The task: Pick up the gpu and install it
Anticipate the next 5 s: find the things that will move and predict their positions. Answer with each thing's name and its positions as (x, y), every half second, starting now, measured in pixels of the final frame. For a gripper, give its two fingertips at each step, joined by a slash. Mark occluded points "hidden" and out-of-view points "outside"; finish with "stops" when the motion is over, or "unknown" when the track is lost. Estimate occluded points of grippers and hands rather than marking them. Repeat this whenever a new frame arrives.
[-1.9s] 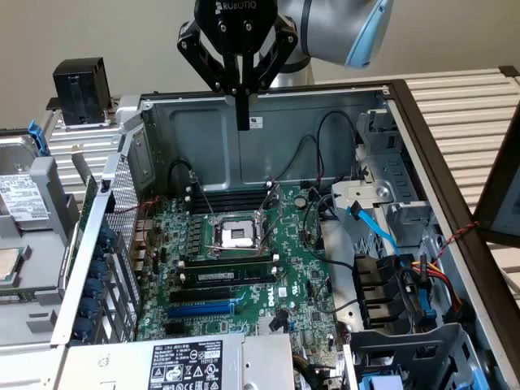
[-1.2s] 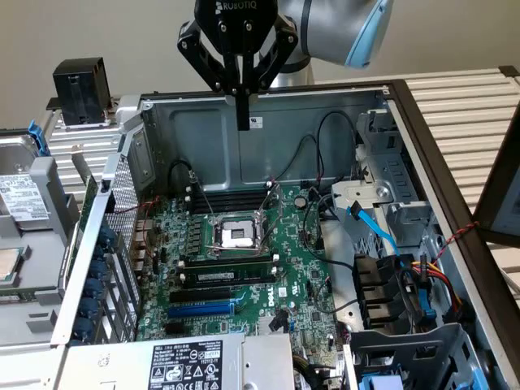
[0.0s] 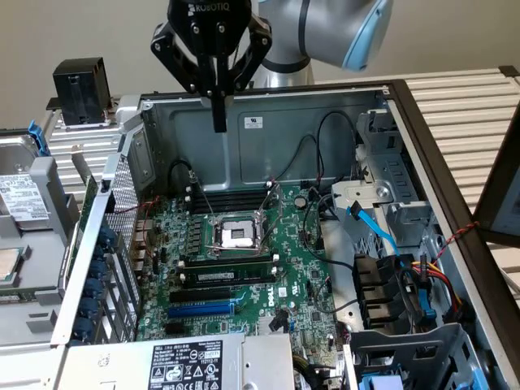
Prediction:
black Robotiq gripper: (217, 132)/(223, 132) (198, 134)/(205, 134) (179, 135)/(186, 135) (160, 137)/(167, 136) (139, 138)/(146, 137) (117, 138)/(123, 137) (100, 140)/(107, 139) (81, 143)/(88, 142) (60, 147)/(68, 146) (45, 153)/(52, 152) (31, 158)/(38, 156)

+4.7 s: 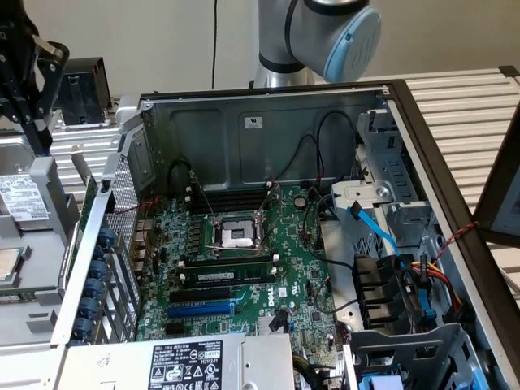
black Robotiq gripper: (39, 156)/(45, 154) (26, 159)/(33, 157) (11, 161)/(18, 160) (0, 162)/(5, 160) (0, 163)/(0, 161) (0, 163)/(0, 161) (0, 163)/(0, 161) (0, 165)/(5, 161) (0, 169)/(9, 162) (0, 173)/(14, 165) (0, 178)/(17, 169)

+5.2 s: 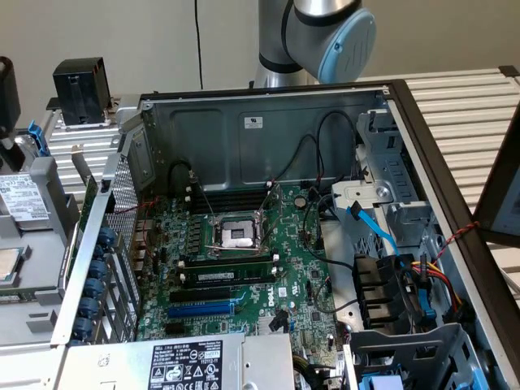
black Robotiq gripper: (0, 180)/(19, 171) (0, 184)/(23, 175) (1, 190)/(27, 181) (2, 196)/(30, 188) (10, 200)/(37, 193) (17, 204)/(44, 198) (21, 210)/(48, 203) (26, 216)/(53, 209) (30, 221)/(57, 215) (35, 227)/(61, 221) (39, 233)/(65, 227)

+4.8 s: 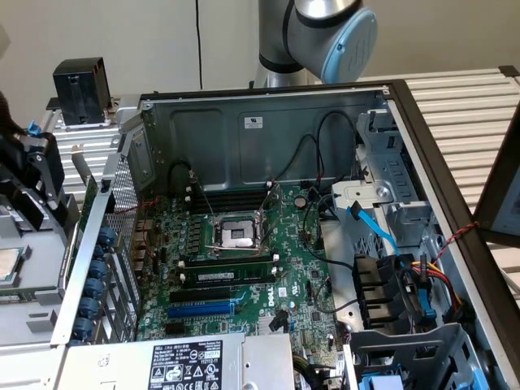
black Robotiq gripper: (37, 231)/(63, 225) (42, 236)/(67, 231) (46, 240)/(71, 235) (49, 244)/(75, 239) (52, 245)/(78, 241) (55, 247)/(79, 242) (58, 249)/(80, 244) (60, 249)/(80, 244) (61, 249)/(80, 244) stops

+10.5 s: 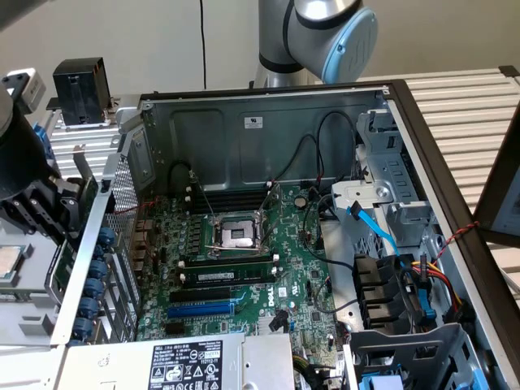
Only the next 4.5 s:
green graphics card: (78, 238) (75, 231) (72, 222) (66, 207) (59, 191) (53, 176) (46, 159) (41, 141) (39, 122) (39, 103)
black Robotiq gripper: (65, 247)/(74, 248) (64, 240)/(73, 242) (61, 231)/(70, 233) (56, 218)/(66, 220) (50, 202)/(60, 204) (44, 186)/(53, 188) (37, 168)/(47, 171) (34, 150)/(43, 152) (33, 130)/(43, 132) (33, 111)/(43, 112)

